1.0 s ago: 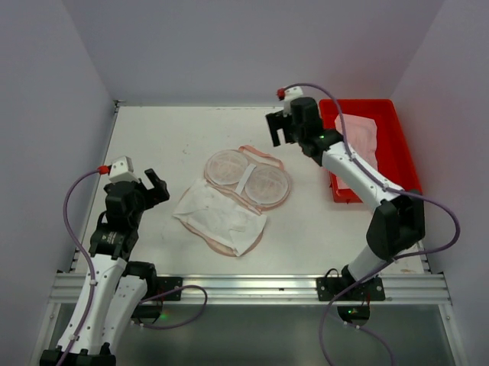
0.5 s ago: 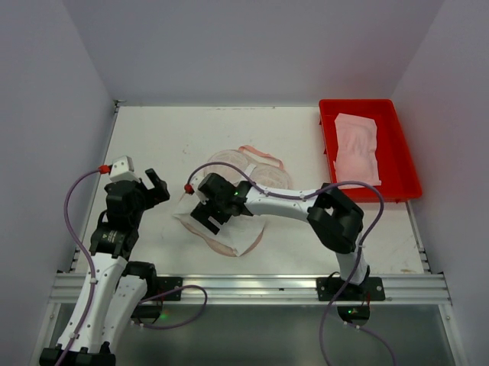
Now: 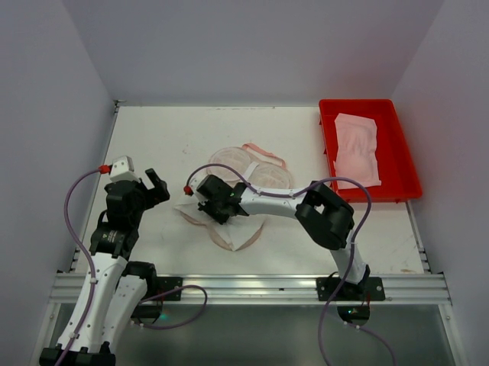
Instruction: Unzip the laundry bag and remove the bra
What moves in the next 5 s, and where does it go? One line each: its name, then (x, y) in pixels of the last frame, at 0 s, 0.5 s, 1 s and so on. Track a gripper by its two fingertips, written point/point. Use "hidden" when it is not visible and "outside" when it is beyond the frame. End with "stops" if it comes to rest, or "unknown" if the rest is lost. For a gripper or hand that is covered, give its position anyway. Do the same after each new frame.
white bra: (223, 217) (231, 216) (253, 174) (341, 123) (357, 155) stops
peach patterned mesh laundry bag: (236, 196) (237, 195) (238, 195) (238, 195) (238, 195) (238, 195) (238, 195) (238, 196) (241, 192) (232, 195) (219, 194)
robot's left gripper: (138, 192)/(164, 183) (141, 193)/(167, 184) (141, 193)/(167, 184) (141, 193)/(167, 184) (141, 193)/(167, 184) (142, 192)/(168, 184) (155, 196)/(180, 190) (178, 216)/(197, 209) (201, 198)/(207, 195) (206, 188)/(212, 186) (205, 190)/(210, 188)
robot's right gripper: (217, 218)/(218, 217) (218, 205)/(218, 204) (249, 150)/(249, 150) (353, 83)/(354, 83) (360, 131)/(360, 130) (344, 123)/(364, 125) (268, 159)/(287, 157) (275, 179)/(294, 179) (287, 174)/(287, 174) (258, 184)/(259, 184) (230, 201)/(231, 199)

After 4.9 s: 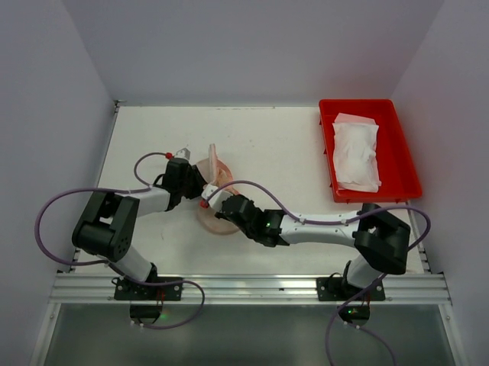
peach patterned mesh laundry bag: (218, 195) (223, 188) (231, 181) (233, 182) (235, 183) (233, 186) (235, 194) stops
robot's left gripper: (206, 189)/(210, 187) (206, 192)/(210, 190) (185, 200)/(201, 193) (183, 203)/(197, 197) (209, 199)/(216, 196) (218, 192)/(221, 191) (203, 198)/(218, 192) (164, 167)/(191, 159) (106, 180)/(136, 169) (89, 193)/(119, 178) (91, 193)/(122, 179)
robot's right gripper: (231, 200)/(232, 199) (230, 213)/(231, 210) (237, 218)/(242, 209) (238, 184)/(260, 170) (263, 175)/(276, 174) (259, 198)/(260, 198) (259, 186)/(279, 187) (317, 161)/(346, 162) (368, 187)/(399, 188) (375, 195)/(407, 194) (374, 196)/(406, 194)

